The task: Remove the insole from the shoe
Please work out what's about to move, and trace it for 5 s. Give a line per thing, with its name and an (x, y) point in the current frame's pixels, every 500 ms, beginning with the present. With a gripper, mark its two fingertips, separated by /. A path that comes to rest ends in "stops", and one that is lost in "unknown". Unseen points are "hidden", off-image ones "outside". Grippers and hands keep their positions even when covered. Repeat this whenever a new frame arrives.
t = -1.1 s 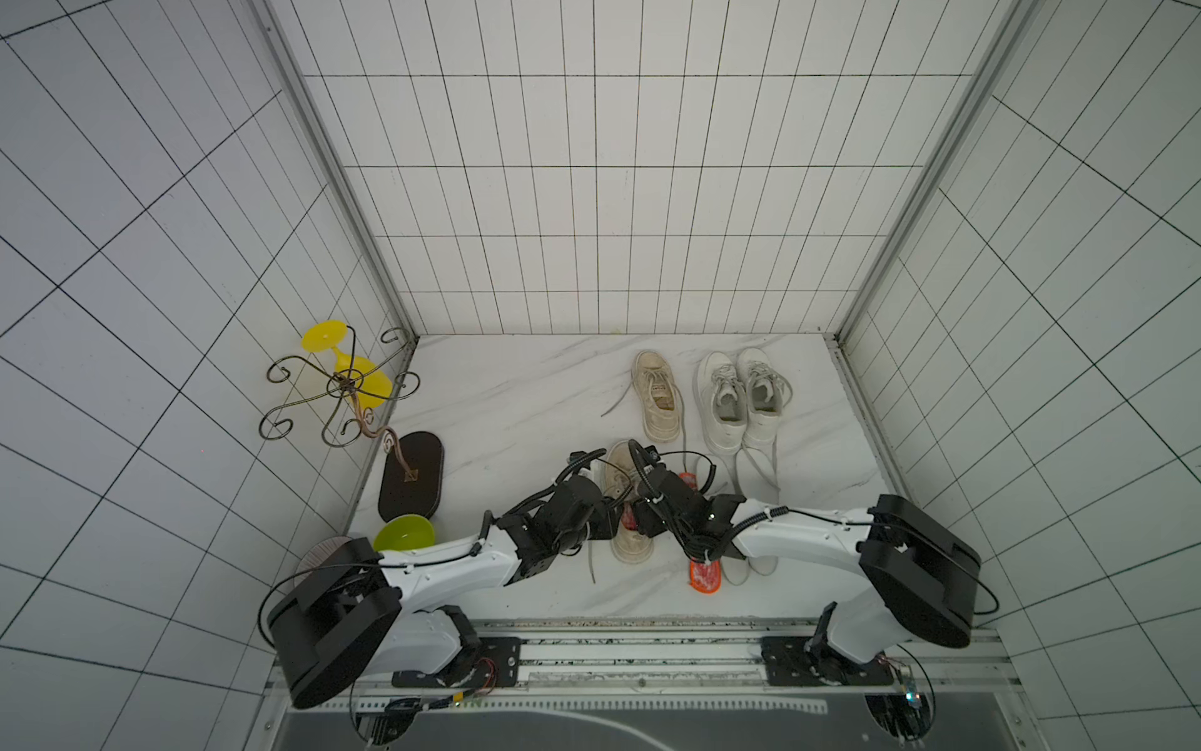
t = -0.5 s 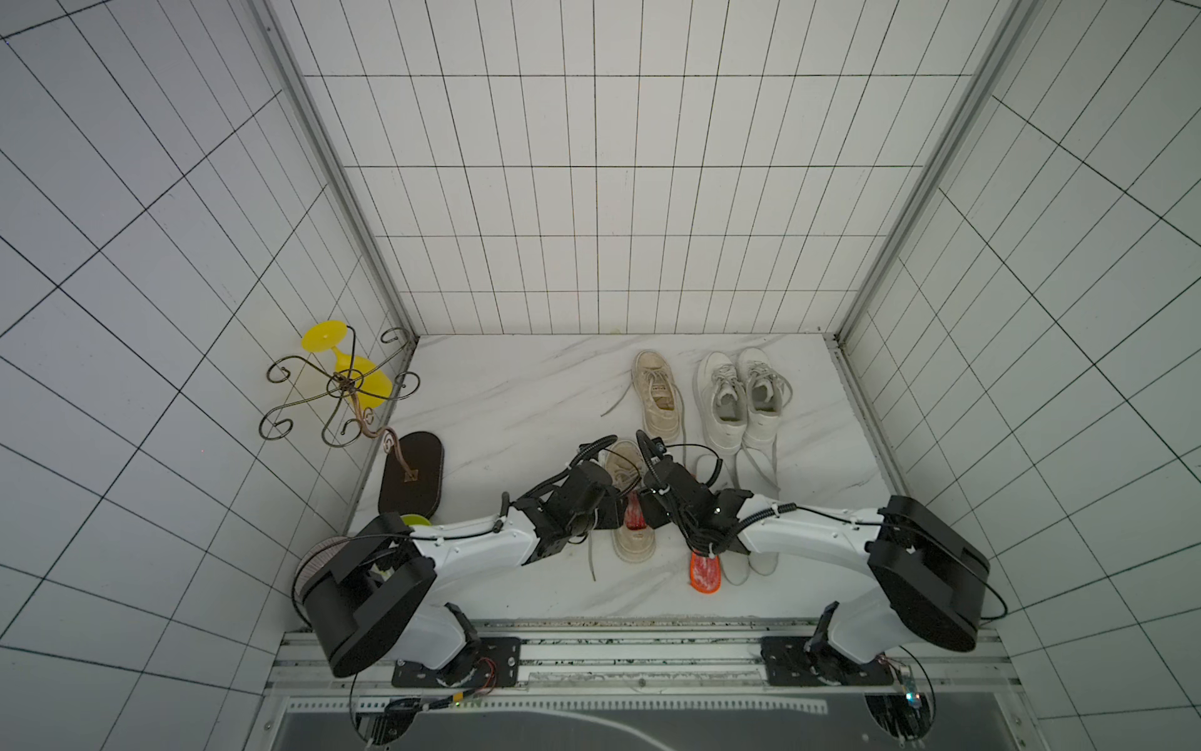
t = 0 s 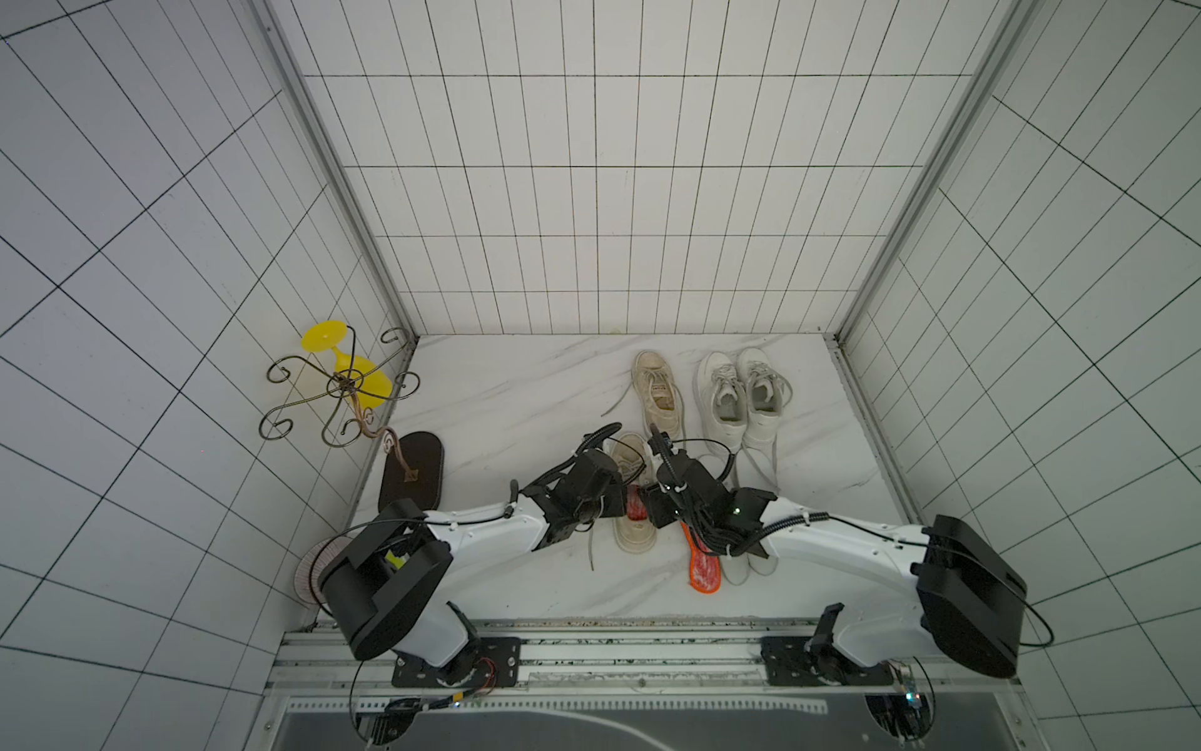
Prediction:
beige sneaker: (632, 492) (632, 492) (633, 492) (638, 490) (638, 489) (638, 490) (639, 491) (643, 488) (651, 483) (645, 480) (614, 474)
red insole: (634, 494) (634, 494) (635, 493) (638, 492) hidden hidden hidden (640, 492) (646, 486) (648, 486) (657, 472)
left gripper: (627, 505)/(623, 498) (627, 505)/(623, 498) (627, 505)/(624, 497) (631, 503)/(627, 496) (629, 503)/(625, 496) (628, 505)/(624, 497) (626, 507)/(622, 499) (626, 505)/(623, 497) (629, 499)/(627, 492) (625, 493)/(623, 486) (601, 487)/(599, 480)
right gripper: (642, 509)/(636, 488) (637, 510)/(633, 490) (631, 510)/(631, 492) (632, 507)/(632, 492) (628, 509)/(628, 497) (627, 510)/(627, 498) (628, 508)/(628, 497) (633, 499)/(633, 491) (638, 490)/(638, 484) (646, 487)/(647, 481) (658, 478)/(659, 473)

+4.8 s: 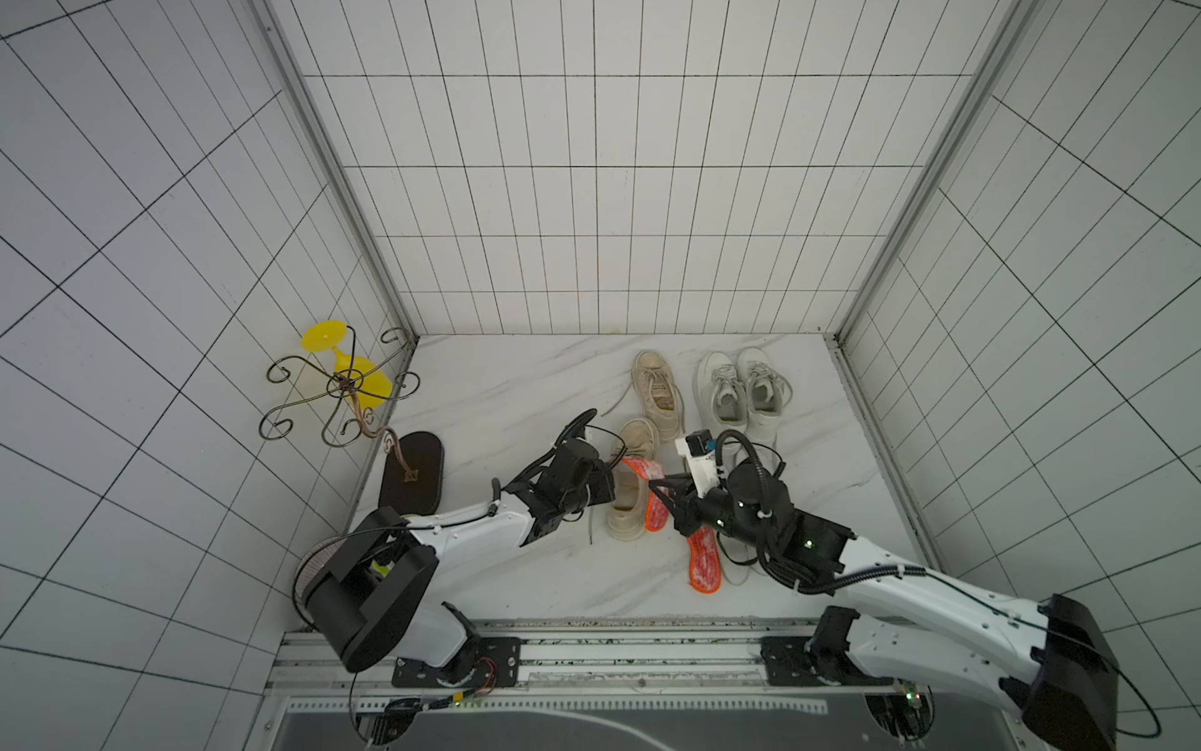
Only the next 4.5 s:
beige sneaker: (632, 479) (587, 467) (598, 410) (602, 397) stops
red insole: (649, 488) (668, 449) (681, 474) (673, 500) (661, 526) (653, 532) (645, 533) stops
left gripper: (616, 490)/(614, 483) (580, 483)/(576, 475) (592, 417)/(589, 409) (583, 414)/(577, 402) (568, 427)/(559, 410) (560, 435)/(549, 416) (554, 441)/(542, 422) (546, 442)/(531, 425) (531, 443)/(514, 430) (516, 447)/(499, 437)
right gripper: (649, 484)/(651, 479) (670, 469)/(672, 464) (682, 488)/(684, 483) (674, 514)/(676, 507) (660, 543)/(661, 534) (653, 547)/(655, 535) (649, 545)/(651, 531) (677, 522)/(677, 501) (740, 470)/(744, 446) (777, 437)/(788, 417)

